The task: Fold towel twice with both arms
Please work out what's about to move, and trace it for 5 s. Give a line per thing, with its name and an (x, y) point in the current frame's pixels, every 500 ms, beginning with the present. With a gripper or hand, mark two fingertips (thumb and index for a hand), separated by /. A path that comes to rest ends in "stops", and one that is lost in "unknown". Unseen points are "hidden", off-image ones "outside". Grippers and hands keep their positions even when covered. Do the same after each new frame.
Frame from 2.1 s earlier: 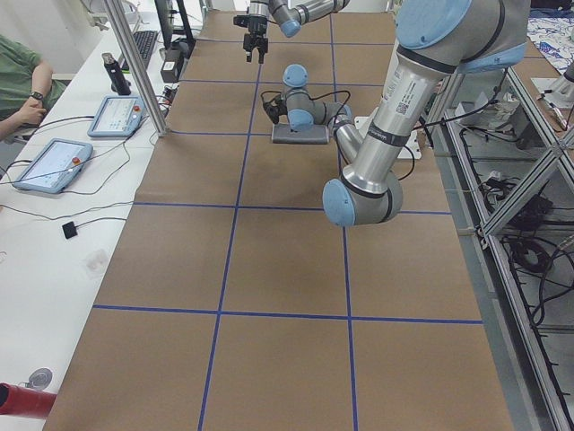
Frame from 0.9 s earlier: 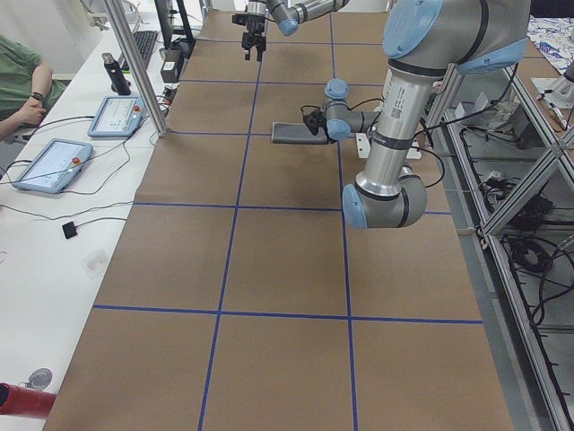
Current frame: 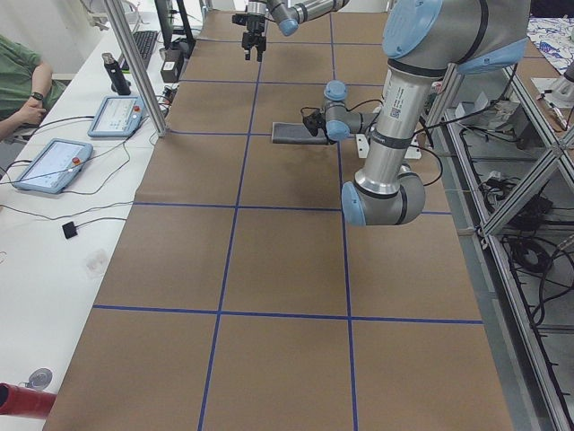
robot's left gripper: (327, 143)/(316, 128) (327, 142)/(317, 129) (326, 143)/(317, 130) (326, 144)/(317, 131) (325, 142)/(318, 133) (324, 139)/(320, 132) (327, 136)/(322, 130) (327, 135)/(324, 130) (325, 131)/(325, 130) (319, 125)/(319, 125) (303, 124)/(303, 124)

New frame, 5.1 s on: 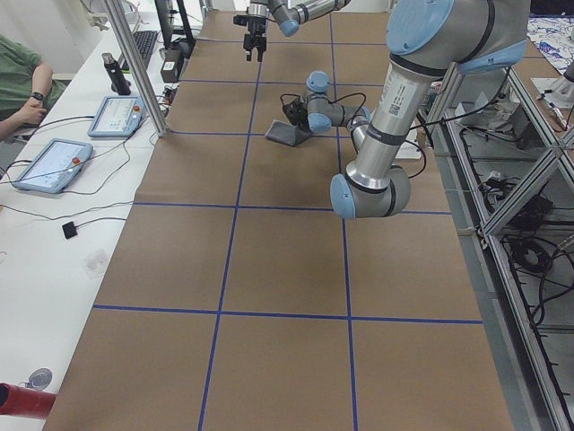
robot's left gripper: (300, 124)/(300, 124) (287, 123)/(287, 122) (281, 124)/(281, 124) (279, 124)/(278, 123) (276, 127)/(276, 126) (274, 125)/(273, 125) (273, 129)/(267, 119) (259, 129)/(247, 112) (243, 131)/(232, 113) (235, 133)/(223, 115) (232, 137)/(221, 118)
robot's right gripper: (249, 62)/(259, 63) (249, 63)/(259, 63) (249, 63)/(259, 64) (249, 64)/(259, 64) (249, 64)/(259, 64) (249, 65)/(258, 65) (249, 65)/(259, 65) (253, 69)/(262, 69) (264, 86)/(270, 85) (278, 105)/(278, 103) (280, 114)/(277, 110)

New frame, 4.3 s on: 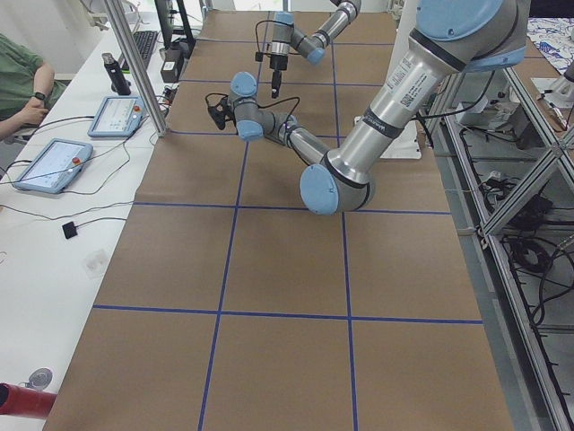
robot's left gripper: (238, 133)/(226, 115) (233, 135)/(222, 117) (232, 137)/(221, 118) (231, 140)/(220, 121) stops
robot's right gripper: (272, 98)/(275, 96) (279, 112)/(278, 108) (280, 116)/(278, 112) (279, 121)/(277, 118) (279, 122)/(278, 120) (278, 121)/(277, 119) (281, 123)/(279, 120) (282, 123)/(282, 123) (279, 121)/(279, 121) (275, 119)/(275, 119) (272, 118)/(271, 116)

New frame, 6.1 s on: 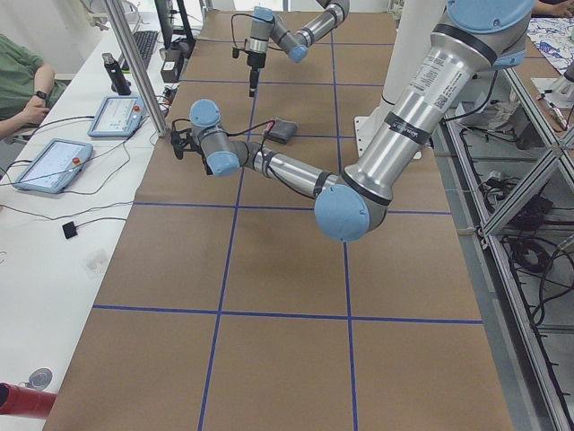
hand on the left: (47, 109)/(48, 113) (47, 109)/(48, 113) (47, 109)/(48, 113) (47, 109)/(48, 113) (46, 109)/(48, 113) (46, 109)/(48, 114) (45, 109)/(47, 114) (38, 100)/(43, 103) (42, 106)/(46, 110) (47, 112)/(49, 116) (47, 112)/(49, 116)
hand on the right: (26, 109)/(30, 115) (26, 109)/(30, 115) (26, 109)/(30, 115) (26, 109)/(30, 115) (29, 106)/(34, 112) (40, 99)/(47, 104) (49, 92)/(57, 95) (29, 71)/(31, 79) (47, 78)/(51, 82) (65, 86)/(70, 85) (65, 86)/(70, 85)
robot's left gripper: (211, 167)/(205, 145) (184, 220)/(189, 196) (178, 271)/(190, 244) (190, 298)/(207, 269) (203, 315)/(218, 285) (221, 327)/(234, 296) (244, 300)/(255, 270) (249, 295)/(259, 265) stops
robot's right gripper: (253, 100)/(253, 95) (241, 67)/(240, 60) (245, 30)/(242, 23) (258, 15)/(257, 7) (272, 14)/(271, 8) (282, 14)/(282, 9) (283, 12)/(283, 6) (282, 4)/outside outside stops

